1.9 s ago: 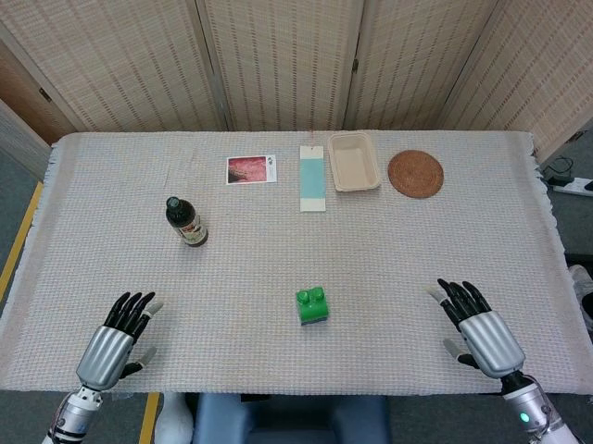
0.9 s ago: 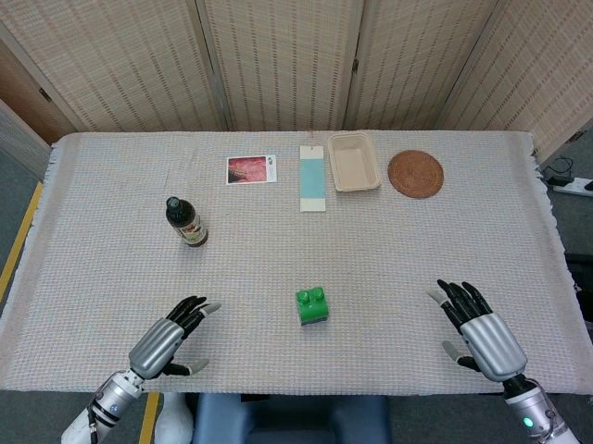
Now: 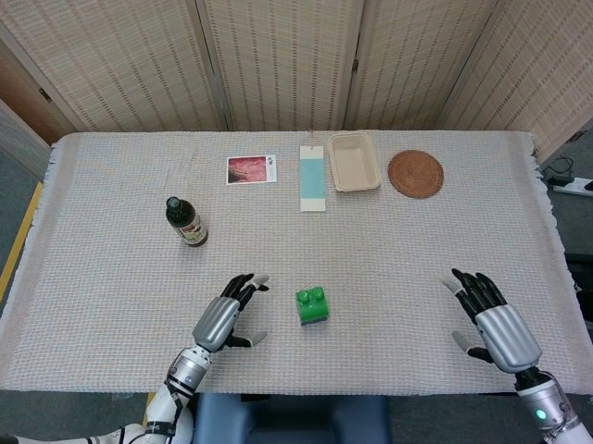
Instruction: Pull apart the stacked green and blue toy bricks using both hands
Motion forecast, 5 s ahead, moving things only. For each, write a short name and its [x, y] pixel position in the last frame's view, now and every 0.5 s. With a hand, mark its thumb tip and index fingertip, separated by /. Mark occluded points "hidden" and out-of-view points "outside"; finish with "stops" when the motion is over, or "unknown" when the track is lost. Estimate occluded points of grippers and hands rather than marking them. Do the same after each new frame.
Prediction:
green toy brick: [312, 304] [312, 304] [312, 304] [312, 304] [312, 304] [313, 303] [310, 300] [297, 293] [281, 287] [277, 283] [282, 281]
blue toy brick: [312, 311] [312, 311] [312, 311] [312, 311] [312, 311] [312, 310] [310, 306] [299, 299] [287, 294] [285, 292] [290, 291]
left robot hand: [266, 333]/[269, 277] [282, 324]/[283, 270] [296, 318]/[295, 266] [298, 324]/[297, 271] [305, 323]/[302, 269] [310, 322]/[307, 271] [308, 320]/[307, 279] [297, 313]/[292, 276] [282, 308]/[273, 270] [278, 305]/[268, 266] [282, 303]/[274, 264]
right robot hand: [453, 332]/[441, 279] [457, 328]/[448, 272] [465, 323]/[458, 269] [461, 328]/[452, 272] [465, 329]/[455, 273] [467, 330]/[458, 274] [465, 329]/[457, 274] [461, 329]/[451, 273] [430, 320]/[420, 263] [373, 304]/[364, 252] [322, 305]/[309, 257]

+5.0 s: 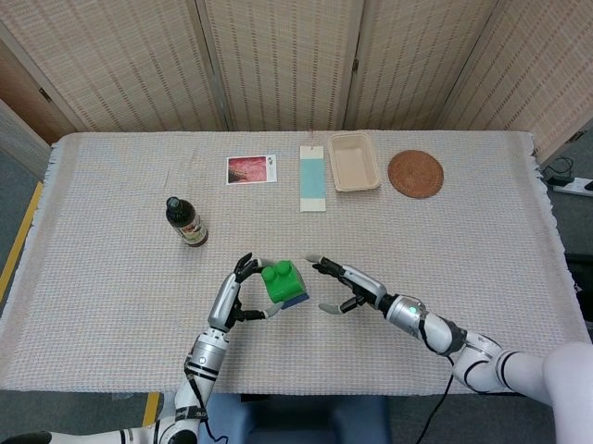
green toy brick: [283, 281] [281, 279] [282, 279] [282, 279] [279, 277] [275, 271] [244, 278] [226, 289] [223, 299] [224, 304] [223, 305]
blue toy brick: [290, 290] [288, 289] [289, 290] [289, 290] [288, 289] [293, 287] [325, 279] [358, 277] [370, 286] [364, 292] [360, 292]
left robot hand: [283, 302]/[274, 264] [281, 301]/[272, 262] [283, 301]/[274, 262] [283, 301]/[274, 262] [280, 298]/[271, 260] [276, 293]/[268, 253] [245, 299]/[238, 261] [225, 308]/[221, 273] [221, 317]/[219, 282] [219, 321]/[221, 274] [188, 326]/[194, 274]
right robot hand: [319, 305]/[306, 257] [300, 301]/[286, 254] [289, 303]/[277, 258] [288, 302]/[281, 265] [287, 300]/[280, 264] [292, 302]/[284, 266] [324, 296]/[316, 260] [356, 295]/[348, 261] [366, 302]/[359, 269] [371, 304]/[358, 264] [412, 304]/[394, 255]

